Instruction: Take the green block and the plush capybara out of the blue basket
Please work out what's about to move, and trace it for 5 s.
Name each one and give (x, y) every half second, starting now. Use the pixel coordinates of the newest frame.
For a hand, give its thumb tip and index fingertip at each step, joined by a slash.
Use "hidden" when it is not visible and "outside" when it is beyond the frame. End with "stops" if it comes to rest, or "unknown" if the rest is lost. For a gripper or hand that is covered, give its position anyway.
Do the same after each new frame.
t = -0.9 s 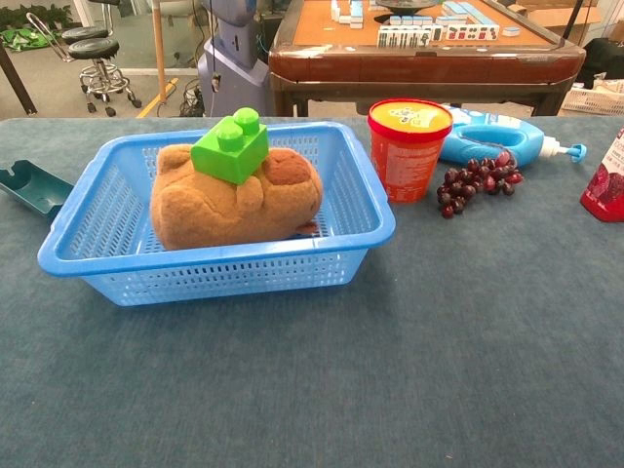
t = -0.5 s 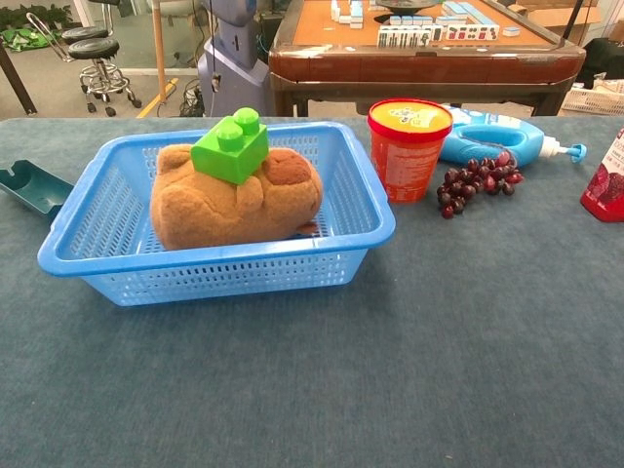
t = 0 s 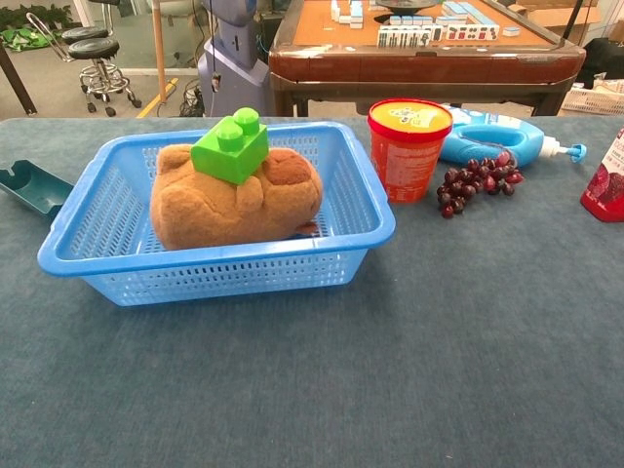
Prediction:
green toy block: (230, 147) (230, 147) (230, 147) (224, 147) (261, 113) (451, 137) (487, 189) (479, 200) stops
left robot hand: outside outside outside outside outside outside outside outside (48, 191)/(105, 86) (140, 210)/(189, 128) (180, 218)/(225, 145)
right robot hand: outside (528, 185)/(452, 82) (355, 182)/(285, 92) (252, 177)/(207, 115) (271, 146)/(237, 96) (459, 172)/(419, 122) (551, 231)/(480, 157) (597, 176)/(527, 71) outside outside outside

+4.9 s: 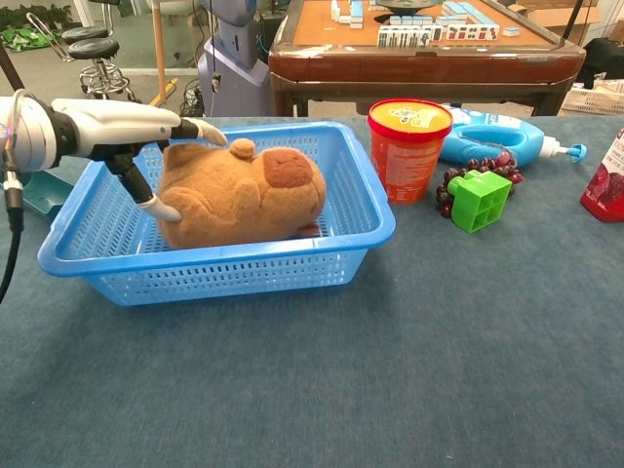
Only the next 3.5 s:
brown plush capybara: (237, 196) (246, 197) (216, 174) (105, 76) (10, 101) (10, 185) (14, 206) (14, 206)
left robot hand: (178, 217)/(224, 142) (188, 218)/(227, 156) (165, 177)/(195, 122) (45, 89)/(72, 20) outside outside outside outside

